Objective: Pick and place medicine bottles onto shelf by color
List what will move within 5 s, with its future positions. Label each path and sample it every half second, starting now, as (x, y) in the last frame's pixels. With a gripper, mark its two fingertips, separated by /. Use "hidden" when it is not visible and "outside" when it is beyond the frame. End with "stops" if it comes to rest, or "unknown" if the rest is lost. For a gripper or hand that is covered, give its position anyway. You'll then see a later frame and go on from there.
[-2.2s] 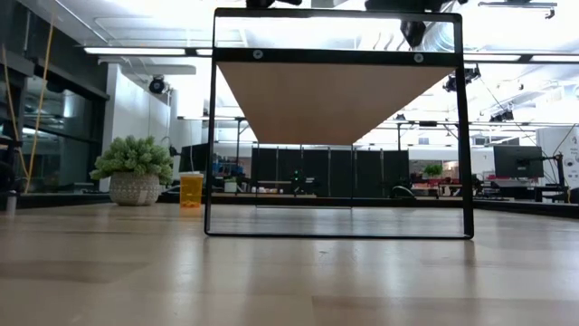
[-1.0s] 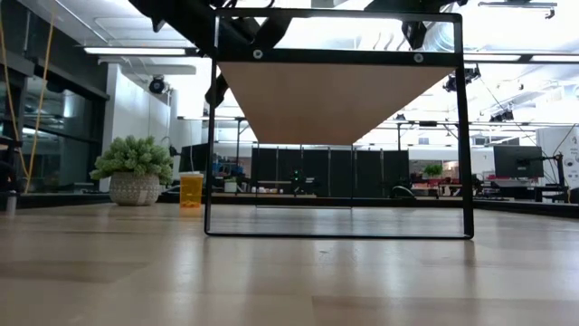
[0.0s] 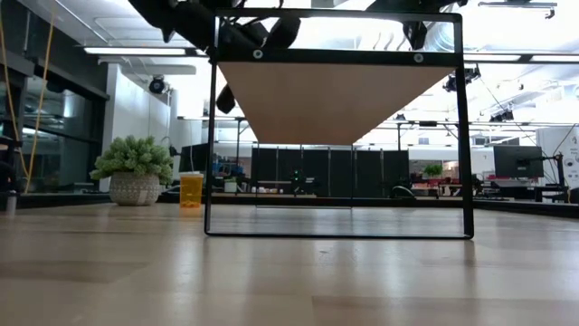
robot's left gripper: (295, 100)/(295, 100) (291, 94)/(291, 94) (289, 72)/(289, 72) (268, 97)/(268, 97) (266, 99)/(266, 99) (247, 12)/(247, 12) outside outside outside outside outside
robot's right gripper: (365, 17)/(365, 17) (365, 17)/(365, 17) (365, 17)/(365, 17) (365, 17)/(365, 17) (365, 17)/(365, 17) (365, 17)/(365, 17) (365, 16)/(365, 16) (365, 16)/(365, 16) (365, 16)/(365, 16) (365, 18)/(365, 18) (373, 28)/(375, 50)

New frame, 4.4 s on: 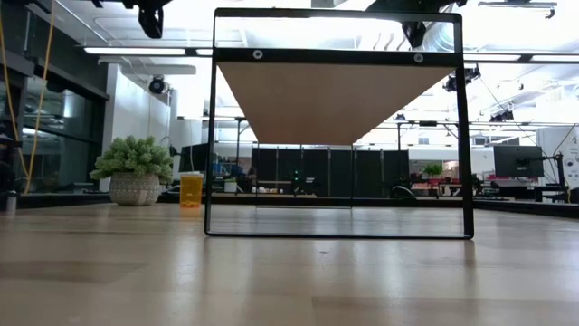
orange medicine bottle: hidden hidden hidden hidden hidden hidden hidden hidden hidden (365, 30) (343, 34)
robot's left gripper: outside outside outside outside outside outside outside outside outside outside (252, 7)/(252, 7)
robot's right gripper: (365, 17)/(365, 17) (372, 29)/(373, 44) outside/(393, 39) outside outside outside outside outside outside outside/(447, 5) (341, 36)/(344, 50)

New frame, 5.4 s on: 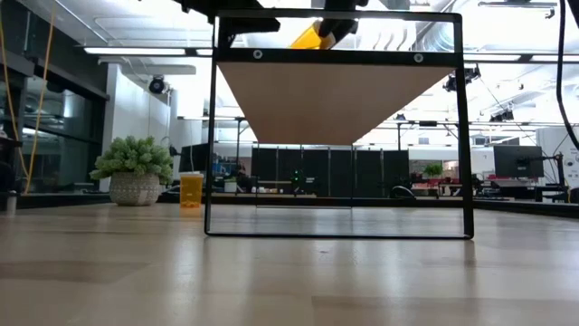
orange medicine bottle: (313, 40) (304, 37) (318, 39) (334, 42) hidden hidden hidden hidden hidden hidden hidden
robot's left gripper: (278, 29)/(278, 29) (286, 45)/(286, 45) (293, 54)/(293, 54) (231, 9)/(231, 9) outside outside outside stops
robot's right gripper: (327, 39)/(328, 51) (315, 32)/(315, 45) (308, 28)/(309, 41) (342, 45)/(343, 58) (325, 80)/(332, 88) (318, 97)/(326, 102) (316, 98)/(324, 104) (318, 100)/(326, 104) (314, 97)/(326, 104) (330, 89)/(339, 95) (359, 39)/(366, 62)

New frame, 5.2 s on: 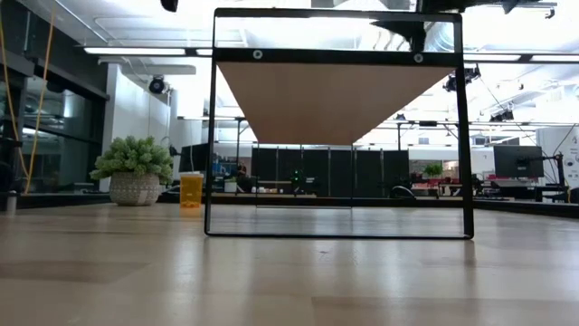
orange medicine bottle with white cap: (191, 190) (191, 190) (191, 190) (191, 190) (191, 190) (191, 190) (191, 190) (191, 190) (191, 190) (191, 190) (192, 172)
robot's left gripper: outside outside outside outside (209, 23)/(211, 12) (197, 72)/(208, 62) (183, 146)/(195, 145) (185, 167)/(197, 169) (183, 180)/(195, 182) (187, 180)/(198, 182) (189, 180)/(197, 182)
robot's right gripper: outside/(366, 26) outside/(370, 8) outside outside outside outside outside stops

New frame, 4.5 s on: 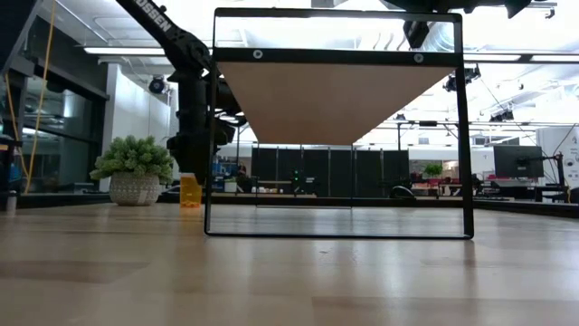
orange medicine bottle with white cap: (191, 190) (192, 172) (192, 155) (206, 107) (228, 39) (264, 53) hidden hidden hidden hidden hidden
robot's left gripper: (187, 180)/(198, 182) (189, 180)/(197, 182) (186, 172)/(193, 173) (184, 98)/(189, 95) (227, 52)/(226, 43) (272, 64)/(271, 57) (261, 84)/(261, 78) (267, 89)/(267, 84) (267, 93)/(267, 88) (268, 94)/(267, 87) (277, 73)/(279, 63)

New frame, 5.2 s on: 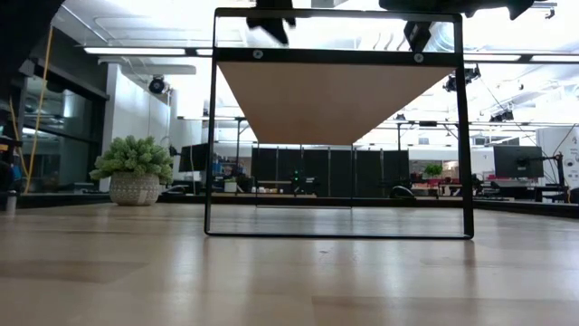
robot's left gripper: (283, 49)/(290, 35) outside outside outside outside outside outside outside outside outside outside

